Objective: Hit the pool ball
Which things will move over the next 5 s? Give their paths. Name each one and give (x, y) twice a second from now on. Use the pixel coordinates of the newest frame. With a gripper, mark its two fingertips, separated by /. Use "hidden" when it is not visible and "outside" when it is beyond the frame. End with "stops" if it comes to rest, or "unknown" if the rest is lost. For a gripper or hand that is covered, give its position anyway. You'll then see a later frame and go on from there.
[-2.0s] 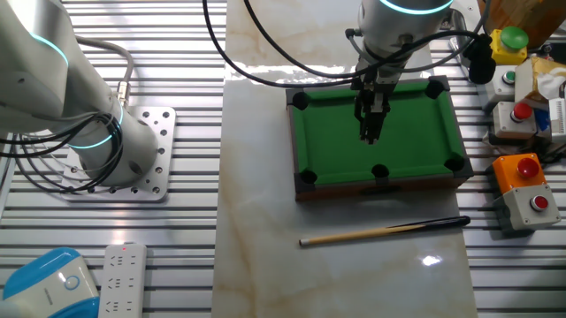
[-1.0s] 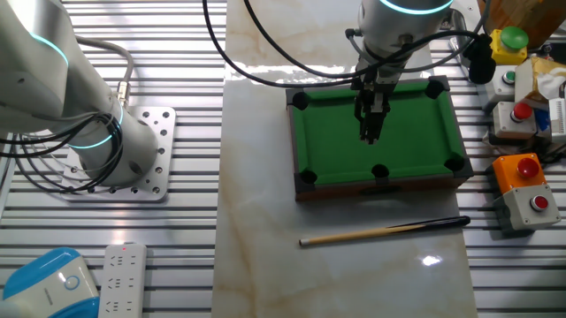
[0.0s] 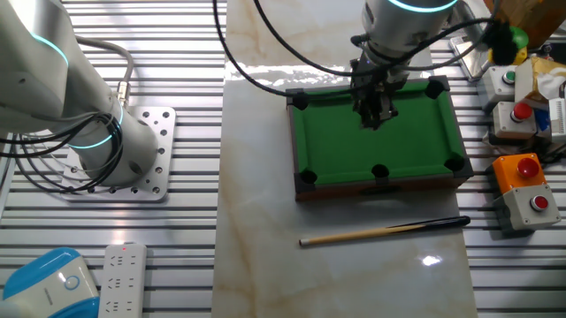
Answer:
gripper: (357, 106)/(366, 129) (361, 118)/(362, 119) (361, 118)/(361, 118) (362, 118)/(362, 118) (365, 120)/(365, 120) (388, 145)/(388, 145) (419, 171)/(419, 171) (431, 192)/(431, 192) (431, 200)/(431, 200) stops

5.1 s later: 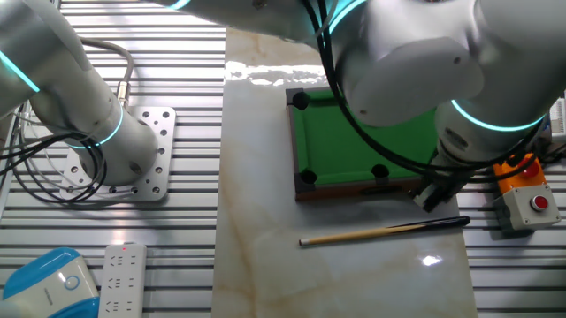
gripper: (434, 201)/(434, 201) (435, 202)/(435, 202) (438, 201)/(438, 201) (438, 200)/(438, 200) (438, 201)/(438, 201) (438, 202)/(438, 202) (436, 206)/(436, 206) (433, 210)/(433, 210) (427, 213)/(427, 213) (424, 216)/(424, 216) (421, 218)/(421, 218)

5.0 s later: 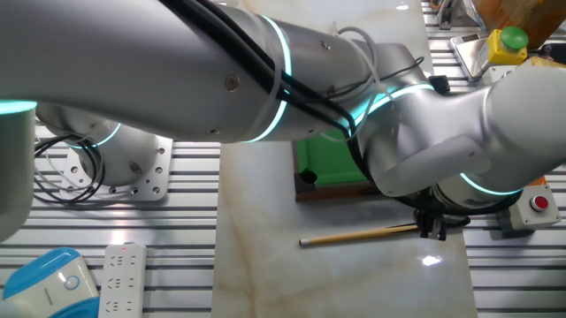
gripper: (421, 218)/(421, 218) (415, 220)/(415, 220) (415, 219)/(415, 219) (414, 220)/(414, 220) (415, 226)/(413, 214) (414, 230)/(412, 211) (414, 231)/(411, 212) (412, 234)/(408, 215) (409, 236)/(406, 217) stops

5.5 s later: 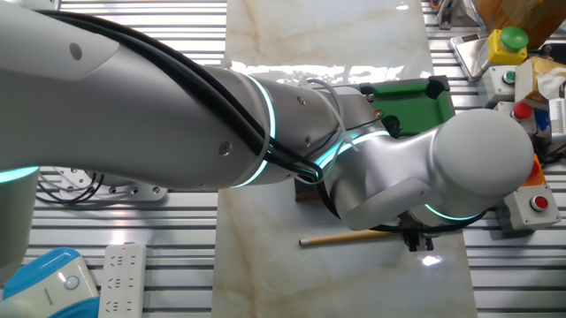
wooden cue stick with black handle: (386, 231) (386, 231) (386, 230) (386, 229) (387, 228) (390, 225) (393, 220) (395, 216) (399, 212) (408, 206) (417, 201)
gripper: (409, 235)/(406, 222) (409, 235)/(406, 222) (409, 235)/(407, 222) (408, 232)/(407, 225) (410, 231)/(409, 224) (414, 229)/(413, 222) (418, 224)/(417, 216) (419, 222)/(419, 215) (429, 221)/(430, 214) (436, 218)/(438, 211) (436, 217)/(440, 211)

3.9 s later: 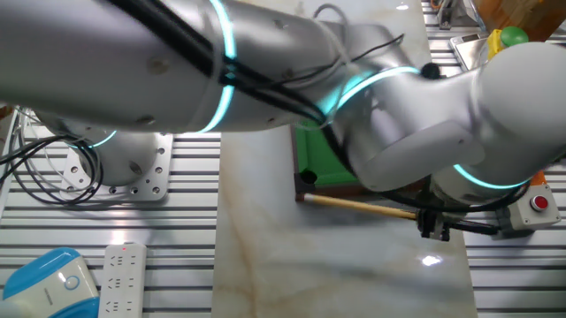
wooden cue stick with black handle: (397, 213) (406, 207) (416, 202) (421, 202) (424, 206) (425, 211) (423, 216) (414, 216) (408, 215) (402, 215) (402, 211)
gripper: (425, 222)/(426, 214) (435, 219)/(437, 212) (436, 218)/(440, 211) (435, 218)/(441, 213) (432, 224)/(439, 221) (431, 229)/(439, 228) (423, 232)/(431, 231) (417, 235)/(425, 235) (402, 235)/(410, 235) stops

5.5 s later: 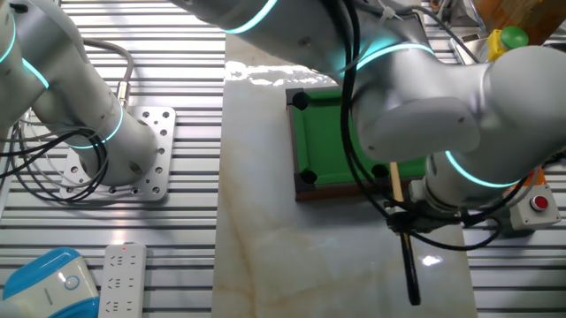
wooden cue stick with black handle: (401, 210) (393, 209) (392, 215) (392, 216) (392, 218) (392, 218) (392, 218) (391, 214) (386, 195) (382, 175) (380, 172)
gripper: (400, 232)/(407, 232) (393, 232)/(401, 232) (393, 233)/(401, 233) (392, 235)/(399, 235) (393, 234)/(401, 234) (393, 233)/(400, 233) (393, 232)/(400, 232) (392, 232)/(400, 232) (393, 227)/(401, 227) (381, 189)/(388, 190) (380, 184)/(387, 184)

